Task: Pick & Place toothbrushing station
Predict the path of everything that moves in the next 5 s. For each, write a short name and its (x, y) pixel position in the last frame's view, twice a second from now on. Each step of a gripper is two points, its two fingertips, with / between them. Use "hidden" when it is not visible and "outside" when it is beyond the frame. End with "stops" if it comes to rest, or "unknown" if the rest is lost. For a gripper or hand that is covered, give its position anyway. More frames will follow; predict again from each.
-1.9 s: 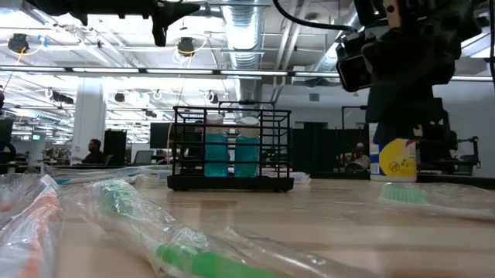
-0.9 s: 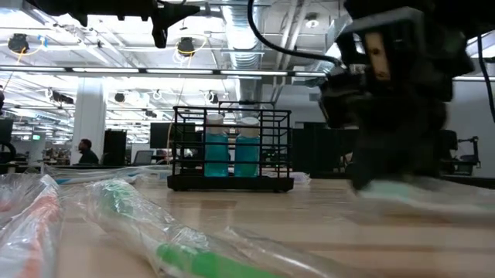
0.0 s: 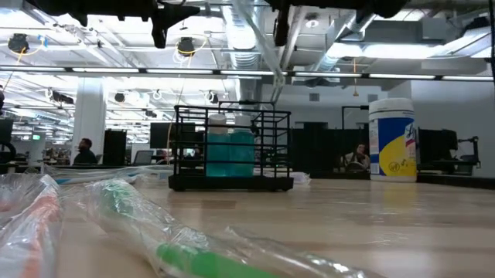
green toothbrush in plastic wrapper: (261, 42) (262, 56) (265, 62) (261, 66) (245, 70) (248, 60) (252, 63) (255, 68) (251, 87) (257, 92) (263, 94)
robot's left gripper: (200, 10)/outside (200, 14)/(200, 2) (197, 23)/(199, 13) (200, 29)/(202, 19) (201, 30)/(203, 20) (201, 30)/(203, 20) (201, 30)/(203, 20) (201, 30)/(203, 21) (200, 34)/(201, 25) (199, 39)/(201, 30) (199, 40)/(201, 31)
robot's right gripper: outside (242, 12)/(242, 12) (251, 14)/(251, 14) (250, 19)/(250, 19) (242, 21)/(242, 21) (244, 10)/(244, 10) (243, 10)/(243, 10) (241, 17)/(241, 17) (232, 36)/(232, 36) (232, 36)/(232, 36) (254, 40)/(254, 40)

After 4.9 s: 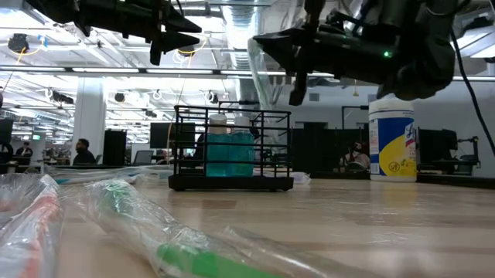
green toothbrush in plastic wrapper: (264, 93) (261, 97) (265, 78) (263, 75) (262, 126) stops
robot's left gripper: (199, 40)/(201, 31) (199, 41)/(201, 32) (199, 41)/(201, 32) (199, 42)/(201, 33) (199, 42)/(201, 33) (198, 42)/(201, 34) (199, 10)/outside outside outside outside (187, 13)/(185, 4)
robot's right gripper: (254, 40)/(254, 40) (254, 37)/(253, 48) outside/(258, 25) (262, 4)/(257, 34) (257, 22)/(254, 52) outside/(275, 1) outside (267, 6)/(271, 20) outside/(284, 11) outside outside

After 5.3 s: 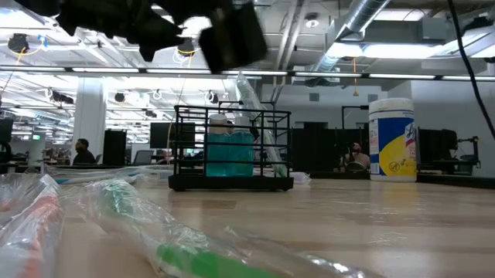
green toothbrush in plastic wrapper: (197, 242) (197, 242) (197, 242) (197, 242) (197, 244) (193, 249) (201, 168) hidden hidden (270, 59) (260, 74)
robot's left gripper: (184, 42)/(182, 33) (184, 44)/(182, 36) (184, 45)/(182, 37) (184, 45)/(182, 38) (184, 45)/(182, 38) (186, 52)/(185, 45) (189, 46)/(188, 39) (193, 5)/outside (186, 0)/outside (189, 12)/(188, 8) (193, 20)/(193, 17)
robot's right gripper: outside (109, 15)/(159, 75) (125, 57)/(168, 103) (65, 159)/(110, 195) (69, 169)/(117, 207) (75, 192)/(114, 219) (39, 64)/(39, 65) outside (257, 1)/(257, 1) (262, 21)/(262, 21) (249, 24)/(249, 24)

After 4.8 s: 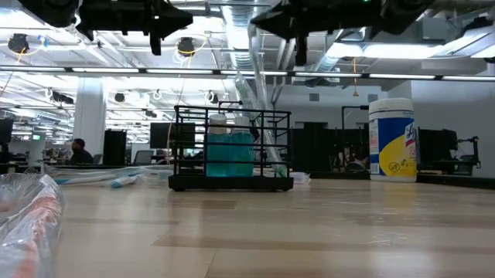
green toothbrush in plastic wrapper: (260, 73) (259, 76) (260, 78) (263, 92) (270, 103) (269, 94) (274, 110) (273, 122) stops
robot's left gripper: (193, 20)/(193, 17) (192, 22)/(192, 19) (191, 23)/(191, 21) (191, 31)/(191, 29) (199, 53)/(199, 51) (201, 55)/(201, 54) (201, 56)/(201, 54) (201, 55)/(201, 53) (201, 54)/(201, 52) (198, 29)/(199, 27) (195, 33)/(196, 33)
robot's right gripper: (251, 22)/(251, 22) (248, 22)/(248, 22) (247, 23)/(247, 23) (247, 33)/(247, 33) (261, 49)/(261, 49) (260, 38)/(260, 38) (273, 59)/(273, 59) (270, 75)/(270, 75) (269, 60)/(269, 75) (272, 40)/(270, 64) (266, 42)/(263, 68)

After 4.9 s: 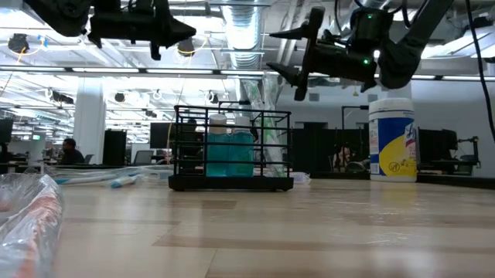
robot's left gripper: (195, 32)/(196, 31) (197, 34)/(197, 33) (203, 60)/(203, 59) (203, 48)/(203, 48) (196, 48)/(196, 48) (197, 55)/(197, 55) (198, 59)/(198, 59) (204, 71)/(204, 71) (207, 76)/(207, 76) (203, 71)/(203, 71) (197, 71)/(197, 70)
robot's right gripper: (269, 35)/(265, 62) (258, 27)/(254, 54) (245, 3)/(243, 28) (241, 1)/(243, 23) (259, 49)/(262, 64) (282, 87)/(284, 101) (297, 120)/(301, 130) (291, 134)/(297, 146) (298, 171)/(306, 182) (294, 136)/(302, 148) (303, 130)/(309, 143)

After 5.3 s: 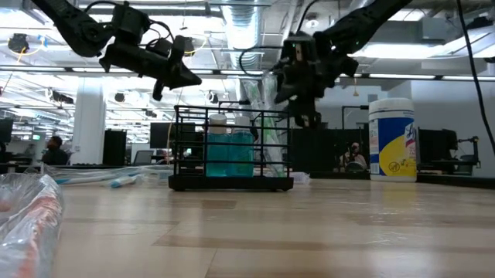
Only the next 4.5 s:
blue toothbrush in plastic wrapper: (108, 175) (108, 175) (108, 175) (108, 175) (108, 175) (127, 169) (146, 164) (171, 133) (194, 75) (205, 45)
blue toothbrush in plastic wrapper: (138, 178) (138, 178) (138, 178) (138, 178) (138, 178) (141, 174) (145, 169) (144, 171) (141, 176) (141, 176)
robot's left gripper: (201, 81)/(201, 81) (203, 84)/(203, 84) (177, 129)/(178, 128) (147, 150)/(160, 142) (133, 167)/(150, 159) (134, 183)/(147, 178) (173, 160)/(173, 160) (190, 102)/(190, 101) (200, 36)/(200, 36) (205, 18)/(205, 18)
robot's right gripper: (275, 103)/(278, 116) (285, 126)/(288, 135) (288, 117)/(291, 128) (285, 109)/(286, 121) (284, 99)/(283, 113) (282, 96)/(281, 109) (281, 95)/(280, 108) (273, 92)/(273, 105) (268, 77)/(268, 90) (266, 21)/(266, 33)

